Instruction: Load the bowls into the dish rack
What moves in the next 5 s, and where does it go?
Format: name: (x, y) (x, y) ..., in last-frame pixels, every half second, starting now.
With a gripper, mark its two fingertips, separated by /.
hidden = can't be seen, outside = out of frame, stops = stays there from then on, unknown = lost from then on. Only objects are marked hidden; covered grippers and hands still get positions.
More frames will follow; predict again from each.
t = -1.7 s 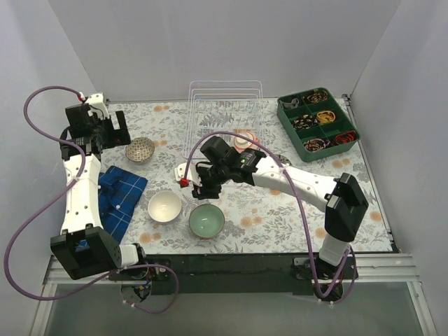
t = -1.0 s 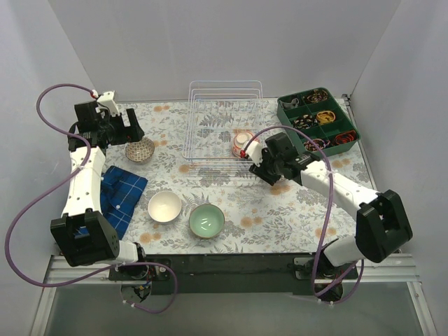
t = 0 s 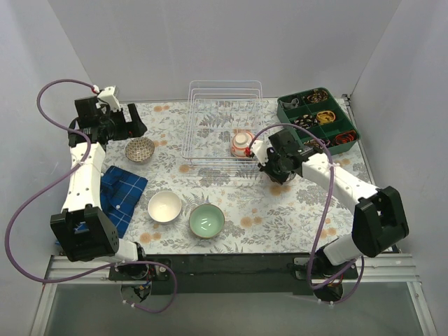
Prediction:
pink patterned bowl: (282, 171) (251, 134) (232, 109) (209, 110) (204, 119) (202, 126) (203, 131) (208, 131) (215, 134) (221, 136) (221, 136)
robot's left gripper: (125, 131)/(147, 128) (148, 134)/(166, 133) (159, 108)/(176, 114) (173, 106)/(181, 108) (181, 116)/(182, 117) (185, 125)/(186, 126) (190, 129)/(191, 130) (191, 129)/(192, 130) (193, 126)/(194, 126) (187, 119)/(190, 120) (128, 112)/(149, 114)
robot's right gripper: (273, 179)/(273, 179) (258, 141)/(258, 141) (232, 104)/(232, 104) (209, 105)/(209, 105) (208, 116)/(208, 116) (204, 120)/(204, 120) (204, 124)/(204, 124) (208, 129)/(211, 130) (219, 117)/(225, 118) (231, 121)/(237, 118) (226, 161)/(226, 151)

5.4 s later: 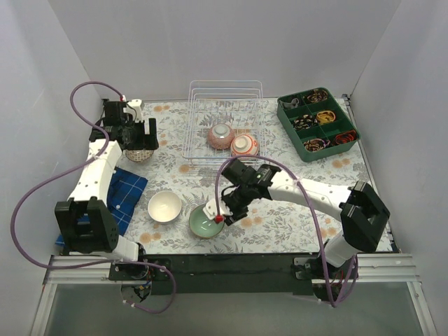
green bowl: (206, 221) (206, 221) (206, 221) (206, 220) (204, 162) (206, 127) (209, 130) (210, 137) (210, 142) (211, 143) (216, 135)
robot's left gripper: (136, 145)/(158, 145) (124, 146)/(147, 146) (123, 149)/(147, 149) (125, 149)/(148, 149) (141, 129)/(146, 130) (180, 118)/(181, 118) (189, 120)/(190, 120) (193, 137)/(194, 138) (198, 148)/(199, 149) (199, 150)/(200, 151) (204, 142)/(205, 143)
robot's right gripper: (227, 222)/(221, 214) (221, 235)/(214, 228) (216, 234)/(215, 234) (217, 231)/(217, 231) (196, 160)/(196, 160) (210, 121)/(210, 121) (210, 120)/(210, 120) (212, 131)/(212, 131) (212, 134)/(212, 134) (212, 134)/(212, 134) (221, 128)/(222, 128)

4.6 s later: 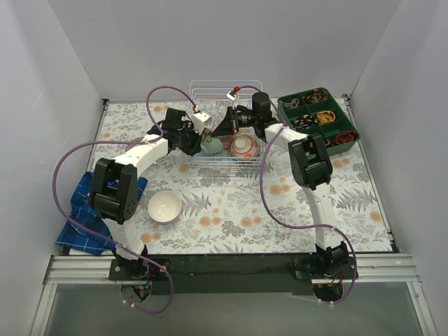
green bowl: (211, 143) (218, 133) (222, 131) (222, 131) (221, 131) (223, 130) (224, 132) stops
robot's left gripper: (200, 150)/(201, 151) (204, 140)/(205, 140) (210, 138)/(211, 138) (211, 132)/(212, 132) (206, 125)/(207, 126) (213, 119)/(214, 120) (225, 119)/(226, 120) (230, 123)/(231, 124) (163, 82)/(182, 87) (97, 126)/(121, 125) (98, 142)/(121, 137)
robot's right gripper: (212, 134)/(212, 134) (223, 125)/(225, 125) (235, 117)/(240, 115) (242, 125)/(246, 122) (240, 121)/(243, 118) (243, 126)/(247, 124) (244, 126)/(248, 123) (246, 127)/(250, 124) (246, 128)/(251, 122) (213, 155)/(214, 140) (183, 202)/(177, 188)

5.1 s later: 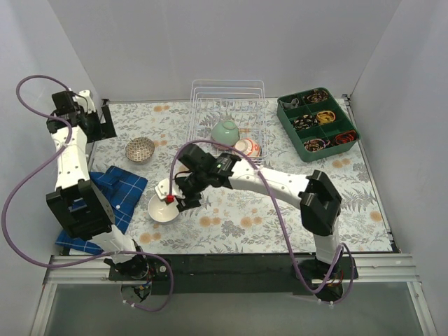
white bowl: (165, 207) (165, 207) (165, 207) (167, 202) (179, 161) (191, 170) (198, 177) (200, 184) (203, 186) stops
robot's left gripper: (92, 140)/(116, 134) (89, 136)/(113, 129) (86, 138)/(111, 131) (90, 135)/(114, 129) (118, 113)/(139, 113) (139, 137)/(152, 138) (145, 148)/(153, 150) (149, 152)/(154, 153) (151, 152)/(153, 153) (150, 152)/(152, 153) (152, 155)/(154, 156)
robot's right gripper: (179, 211)/(172, 197) (173, 226)/(166, 217) (174, 226)/(169, 220) (174, 220)/(174, 220) (179, 170)/(179, 170) (187, 179)/(187, 179) (201, 191)/(201, 191) (202, 199)/(202, 199) (205, 200)/(205, 198) (204, 198)/(203, 190) (205, 190)/(204, 182)

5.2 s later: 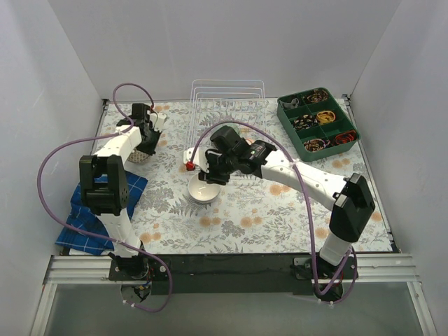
brown lattice-patterned bowl: (139, 150) (166, 128) (204, 128) (216, 143) (218, 144) (218, 145) (218, 146) (217, 148) (209, 146) (203, 145) (199, 144)
orange and white bowl: (246, 150) (246, 150) (246, 150) (246, 150) (246, 151) (246, 152) (246, 152) (246, 153) (242, 153) (236, 154) (235, 155)
robot's left gripper: (150, 153)/(152, 154) (169, 113)/(171, 114) (208, 116)/(209, 116) (214, 135)/(214, 135) (215, 135)/(215, 135) (214, 136)/(214, 135) (213, 141)/(213, 140) (213, 142)/(213, 141) (203, 140)/(205, 135) (196, 135)/(200, 131) (193, 128)/(199, 122)
robot's right gripper: (207, 182)/(207, 173) (229, 144)/(232, 137) (245, 131)/(250, 125) (243, 135)/(247, 130) (233, 138)/(236, 134) (232, 144)/(235, 140) (227, 156)/(229, 152) (226, 158)/(228, 154) (214, 149)/(216, 146) (205, 154)/(207, 150) (205, 152)/(207, 148)

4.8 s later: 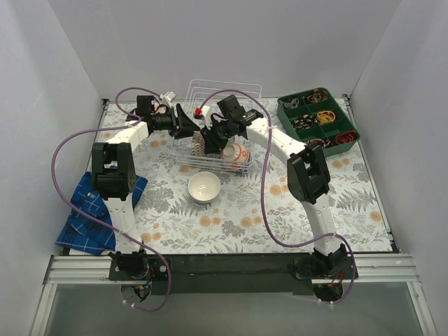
brown lattice-patterned bowl: (201, 144) (197, 144) (192, 145) (192, 146) stops
robot's left gripper: (195, 134)/(199, 128) (191, 126)/(201, 122) (168, 98)/(182, 96) (165, 120)/(178, 119) (163, 128)/(176, 126) (162, 128)/(175, 127) (162, 128)/(175, 127) (162, 129)/(175, 128) (162, 132)/(175, 131) stops
robot's right gripper: (205, 153)/(207, 149) (204, 153)/(206, 149) (197, 151)/(199, 147) (197, 143)/(201, 137) (199, 151)/(204, 136) (194, 145)/(198, 131) (194, 147)/(199, 134) (195, 147)/(199, 137) stops

